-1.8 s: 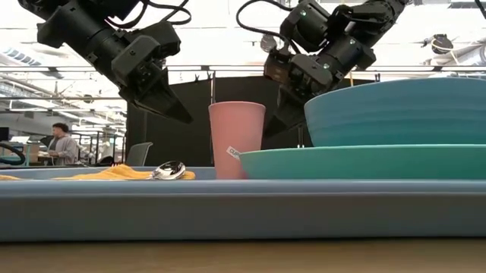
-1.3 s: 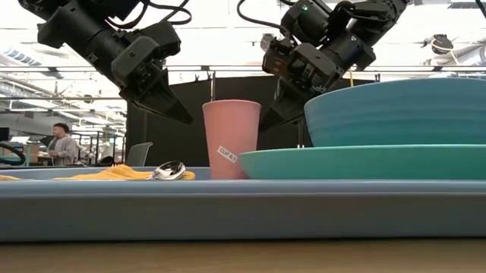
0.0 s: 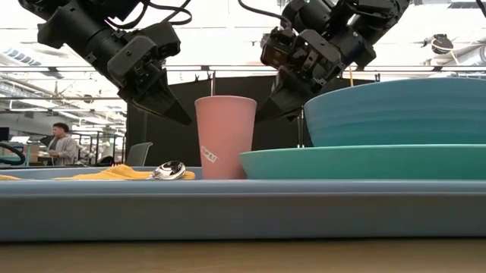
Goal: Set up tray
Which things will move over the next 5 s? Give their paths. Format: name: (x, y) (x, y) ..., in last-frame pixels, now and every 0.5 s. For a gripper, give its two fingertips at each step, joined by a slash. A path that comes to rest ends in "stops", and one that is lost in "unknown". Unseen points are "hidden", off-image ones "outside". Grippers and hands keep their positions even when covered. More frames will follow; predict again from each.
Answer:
robot's left gripper: (193, 122)/(193, 122) (192, 123)/(192, 123) (151, 117)/(151, 117) (125, 120)/(127, 121) (124, 79)/(124, 79) (123, 108)/(123, 108) (126, 135)/(130, 134) (144, 153)/(163, 154) (134, 170)/(159, 173) (132, 177)/(150, 180) (137, 178)/(143, 179)
robot's right gripper: (251, 121)/(251, 121) (252, 119)/(252, 119) (266, 102)/(266, 102) (286, 91)/(285, 92) (291, 82)/(291, 82) (289, 77)/(288, 77) (293, 94)/(292, 94) (296, 97)/(296, 97) (305, 106)/(304, 106) (301, 97)/(301, 97) (301, 97)/(301, 97)

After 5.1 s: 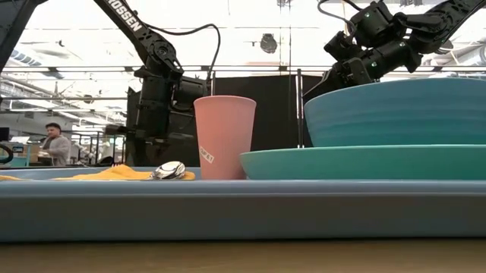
yellow-handled knife: hidden (154, 135) (144, 85) (112, 83) (74, 93) (92, 104) (112, 112) (82, 158) (86, 161) (84, 168) (82, 175)
robot's left gripper: (138, 178)/(144, 179) (146, 141)/(152, 142) (135, 100)/(143, 97) (132, 84)/(140, 76) (88, 106)/(102, 99) (97, 89)/(115, 87) (108, 120)/(123, 120) (82, 160)/(98, 161) (86, 166)/(102, 166) (67, 192)/(85, 194) (77, 197)/(95, 199)
robot's right gripper: (301, 98)/(301, 98) (302, 99)/(302, 99) (305, 105)/(305, 105) (309, 93)/(309, 93) (312, 97)/(312, 97) (310, 93)/(310, 93) stops

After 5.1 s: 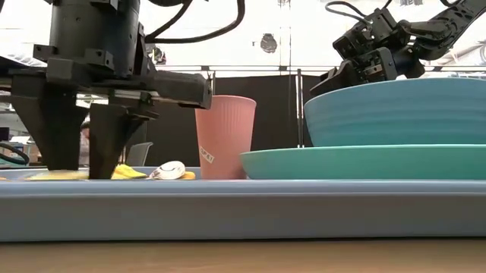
pink cup: (225, 139) (225, 139) (225, 139) (225, 139) (225, 139) (222, 139) (211, 139) (207, 139) stops
yellow-handled knife: (82, 177) (102, 177) (114, 177) (114, 177) (114, 177) (110, 177) (88, 177) stops
metal spoon: (156, 174) (159, 174) (162, 174) (162, 174) (162, 174) (160, 174) (149, 174) (145, 174) stops
blue-grey tray: (247, 205) (247, 205) (247, 205) (247, 205) (247, 205) (245, 205) (237, 206) stops
robot's left gripper: (78, 198)/(102, 200) (73, 177)/(137, 181) (72, 151)/(118, 154) (68, 147)/(77, 148) (70, 160)/(71, 160) (29, 212)/(30, 213) outside outside (7, 139)/outside (24, 133)/outside (34, 143)/outside

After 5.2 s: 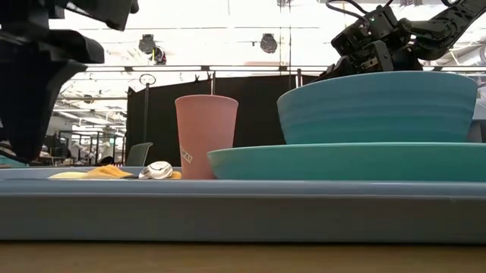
yellow-handled knife: (87, 177) (87, 177) (87, 177) (78, 177) (66, 177) (61, 177) stops
robot's left gripper: (25, 161)/outside (21, 169)/outside outside outside outside outside (85, 76)/(87, 73) (164, 72)/(175, 71) (139, 121)/(156, 124) (111, 156)/(138, 161) (104, 178)/(125, 181)

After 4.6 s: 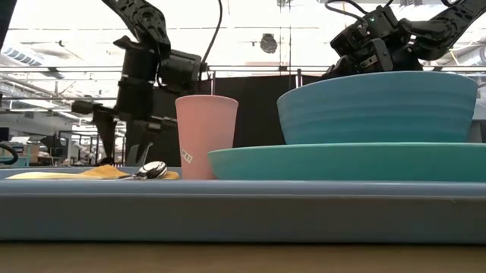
pink-handled fork: hidden hidden hidden hidden hidden hidden hidden hidden hidden (141, 144) (85, 101)
robot's left gripper: (107, 158)/(133, 164) (101, 180)/(121, 183) (109, 183)/(120, 185) (117, 170)/(132, 171) (111, 180)/(125, 182) (132, 168)/(145, 169) (137, 171)/(149, 172) (127, 187)/(139, 188) (144, 181)/(145, 181) (154, 150)/(155, 150) (110, 113)/(111, 112)

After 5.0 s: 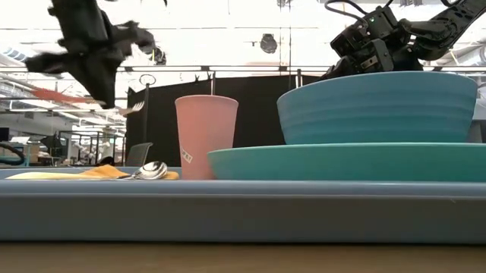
pink-handled fork: (85, 101) (68, 110) (50, 118) (53, 141) (70, 170) (79, 173) stops
robot's left gripper: (110, 113)/(111, 112) (147, 127)/(148, 127) (85, 126)/(88, 126) (69, 147)/(72, 147) (60, 175)/(65, 176) (50, 171)/(75, 175) (146, 52)/(152, 49) (207, 14)/(207, 14) (162, 11)/(162, 11) (142, 63)/(142, 63) (128, 66)/(128, 66)
robot's right gripper: (306, 87)/(306, 87) (306, 87)/(306, 87) (307, 88)/(307, 88) (306, 87)/(306, 87) (306, 87)/(306, 87) (306, 87)/(306, 87) (309, 85)/(309, 85) (330, 31)/(330, 31) (369, 40)/(369, 40) (367, 52)/(367, 52) (366, 65)/(366, 65)

